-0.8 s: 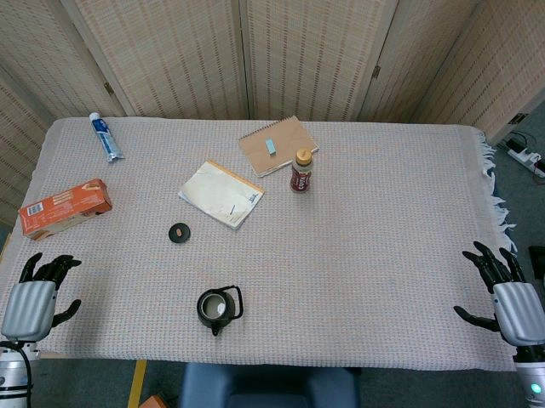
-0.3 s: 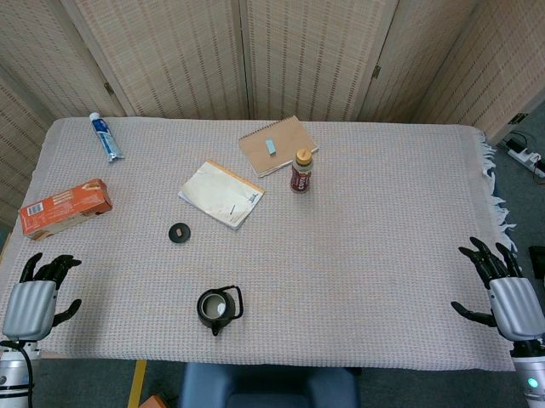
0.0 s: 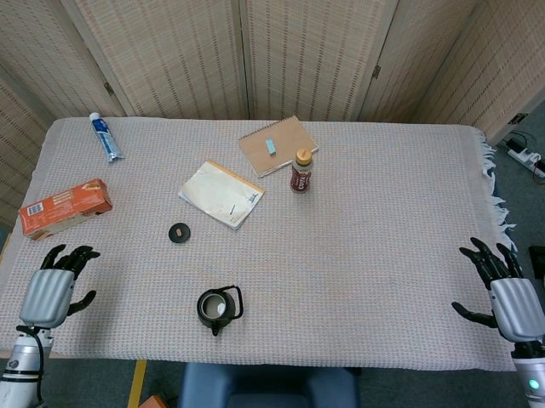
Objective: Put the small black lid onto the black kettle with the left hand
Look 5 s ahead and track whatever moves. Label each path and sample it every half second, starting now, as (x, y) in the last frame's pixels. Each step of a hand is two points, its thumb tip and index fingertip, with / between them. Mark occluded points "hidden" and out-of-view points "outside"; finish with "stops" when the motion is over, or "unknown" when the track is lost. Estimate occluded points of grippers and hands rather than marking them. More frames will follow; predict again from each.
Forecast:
small black lid: (179, 233) (179, 233) (179, 233) (179, 233) (179, 233) (179, 233) (178, 233) (177, 237) (185, 261) (202, 291) (215, 305)
left hand: (94, 292)/(100, 254) (141, 263)/(156, 229) (159, 254)/(176, 219) (172, 249)/(189, 216) (176, 246)/(190, 221) (177, 243)/(189, 224) (176, 241)/(186, 225) (173, 245)/(185, 228) (179, 268)/(195, 250) (197, 297)/(216, 281) (210, 311)/(231, 294)
right hand: (453, 303)/(460, 248) (454, 307)/(462, 252) (455, 306)/(463, 252) (457, 306)/(465, 252) (460, 307)/(469, 252) (462, 308)/(471, 253) (462, 308)/(471, 253) (460, 308)/(469, 253) (454, 307)/(462, 252) (456, 308)/(464, 253) (458, 308)/(467, 253)

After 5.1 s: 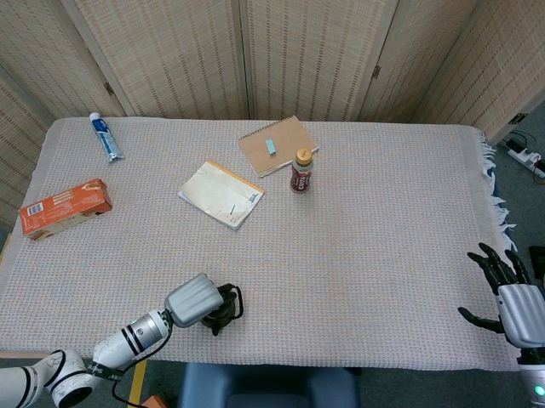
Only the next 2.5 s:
left hand: (212, 314)/(234, 296) (211, 313)/(232, 297) (208, 312)/(228, 296) (207, 313)/(233, 293) (206, 315)/(240, 291) (198, 318)/(234, 289)

